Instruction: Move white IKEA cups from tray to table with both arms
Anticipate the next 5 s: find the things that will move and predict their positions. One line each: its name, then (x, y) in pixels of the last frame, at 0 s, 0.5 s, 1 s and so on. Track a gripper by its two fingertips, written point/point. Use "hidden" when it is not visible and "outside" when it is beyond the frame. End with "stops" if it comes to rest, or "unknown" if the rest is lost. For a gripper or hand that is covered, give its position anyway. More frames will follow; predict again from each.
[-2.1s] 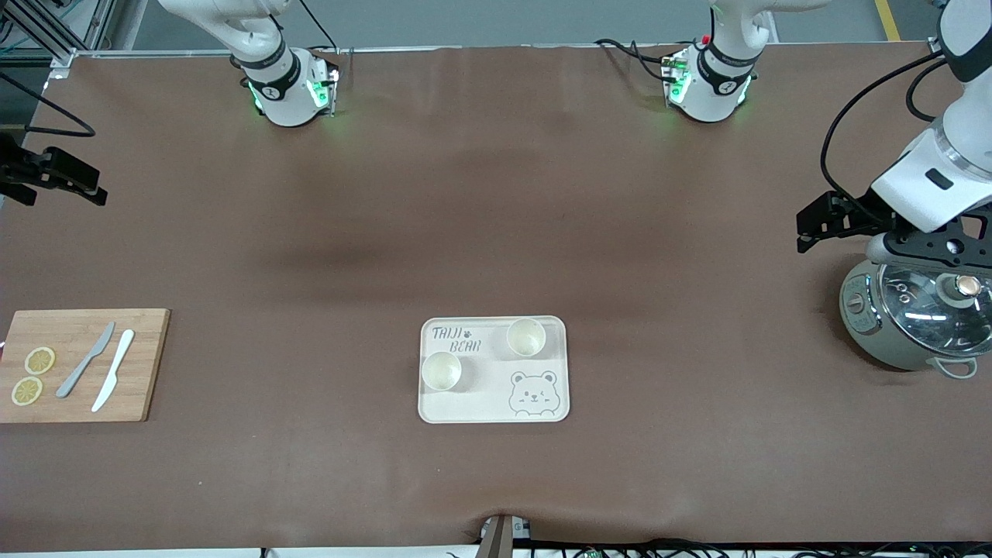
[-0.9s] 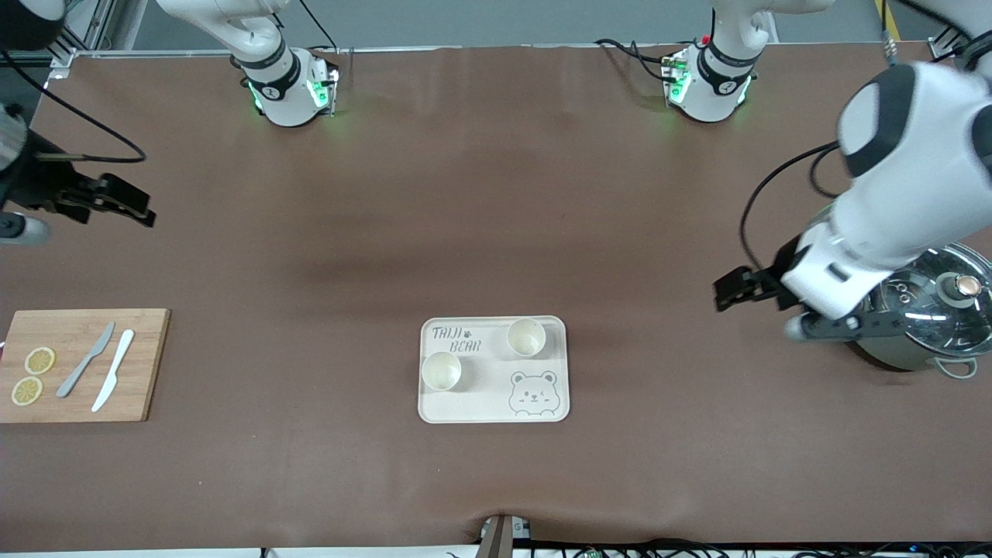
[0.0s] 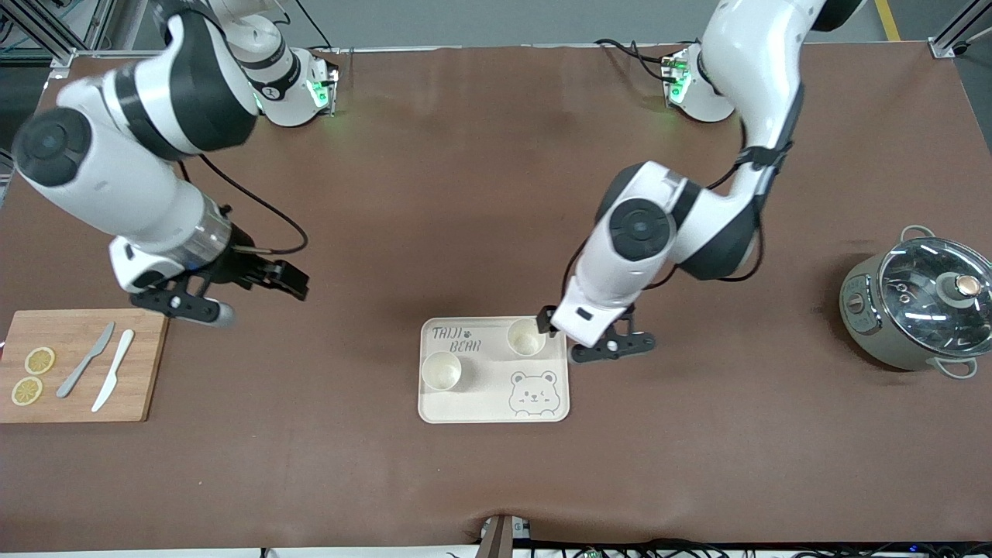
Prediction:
white cup: (525, 338) (525, 338) (525, 338) (525, 338) (525, 338) (527, 338) hidden (611, 318) (685, 273) (726, 272) (761, 277)
robot's left gripper: (551, 332)/(599, 324) (526, 330)/(570, 323) (523, 326)/(566, 319) (525, 327)/(567, 320) (529, 336)/(567, 330) (545, 340)/(555, 338) (565, 344)/(567, 343) (624, 323)/(626, 323) (696, 278)/(698, 278) (745, 282)/(747, 283) (768, 290)/(770, 291)
robot's right gripper: (254, 284)/(304, 294) (345, 303)/(392, 315) (391, 331)/(435, 342) (390, 344)/(434, 354) (387, 354)/(429, 364) (393, 359)/(434, 369) (399, 360)/(440, 370) (403, 360)/(444, 369) (416, 363)/(438, 368) (429, 365)/(431, 365) (433, 363)/(434, 363)

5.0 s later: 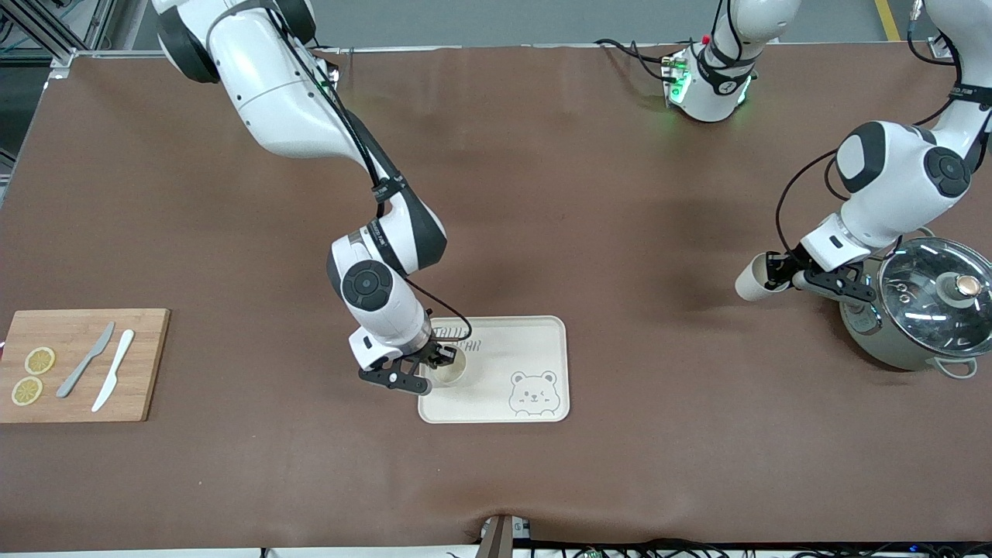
white cup: (445, 364) (382, 360) (320, 356) (260, 352) (215, 352) (211, 359) (223, 358) (232, 359) (237, 363) stops
white cup: (761, 277) (755, 287) (748, 296) (742, 304) stops
robot's left gripper: (768, 290)/(770, 291) (784, 302)/(786, 303) (755, 312)/(757, 312) (748, 314)/(750, 315) (740, 316)/(752, 319) (746, 295)/(788, 306) (773, 327)/(824, 329) (854, 343)/(914, 340) (929, 301)/outside (920, 267)/outside (914, 245)/(987, 245)
robot's right gripper: (433, 363)/(434, 363) (396, 357)/(398, 357) (311, 354)/(313, 354) (237, 357)/(239, 356) (196, 359)/(197, 359) (190, 369)/(191, 368) (206, 366)/(207, 366) (215, 369)/(216, 368) (222, 373)/(223, 372) (222, 374)/(224, 373) (211, 380)/(234, 367)

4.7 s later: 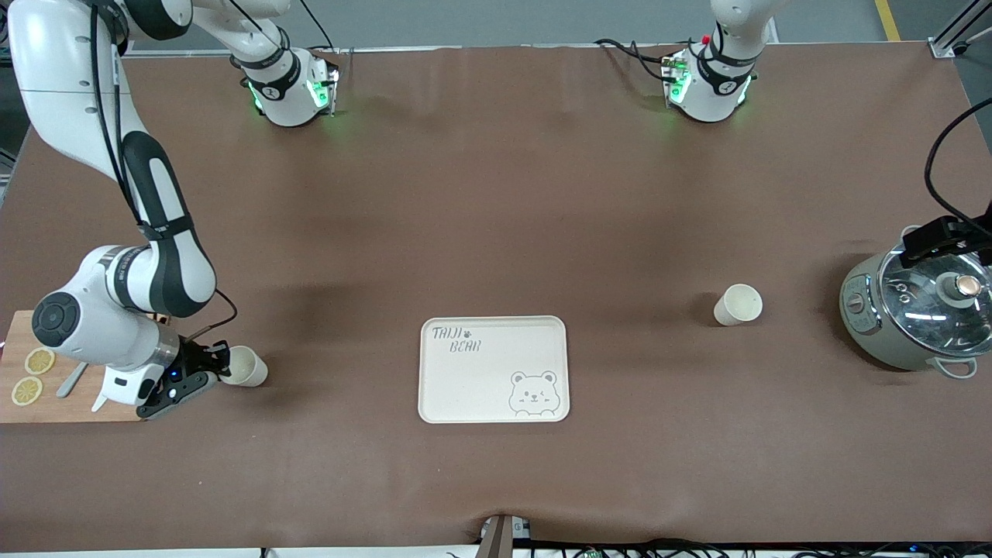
robot's left gripper: (905, 262)/(977, 260) (928, 229)/outside (879, 227)/(950, 235) (844, 229)/(911, 239) (839, 235)/(905, 245) (844, 239)/(911, 249) (844, 239)/(912, 249) (842, 239)/(910, 249) (842, 239)/(910, 249) (842, 238)/(910, 248) (822, 232)/(891, 246)
robot's right gripper: (221, 375)/(226, 372) (203, 384)/(238, 364) (172, 370)/(216, 351) (137, 310)/(188, 297) (82, 211)/(142, 202) (24, 142)/(87, 143) (19, 154)/(83, 155) outside/(65, 166) (7, 152)/(72, 154) stops

